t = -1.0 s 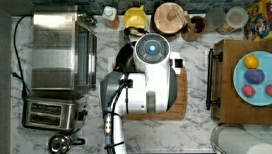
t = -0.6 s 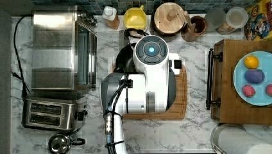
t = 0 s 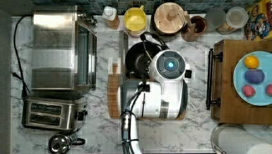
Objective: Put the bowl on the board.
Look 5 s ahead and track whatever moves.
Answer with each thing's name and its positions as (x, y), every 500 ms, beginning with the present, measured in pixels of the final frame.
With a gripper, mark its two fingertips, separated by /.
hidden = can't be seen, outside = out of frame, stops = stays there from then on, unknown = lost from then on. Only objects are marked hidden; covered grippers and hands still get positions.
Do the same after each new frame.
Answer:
black bowl: (144, 60) (158, 80) (167, 93) (167, 92) stops
gripper: (158, 75)/(156, 72) (170, 94)/(168, 91) (176, 105)/(175, 102) (176, 105)/(175, 102) (179, 104)/(176, 99) (180, 109)/(175, 98) (180, 108)/(176, 98) (179, 108)/(174, 98) (179, 107)/(175, 97) stops

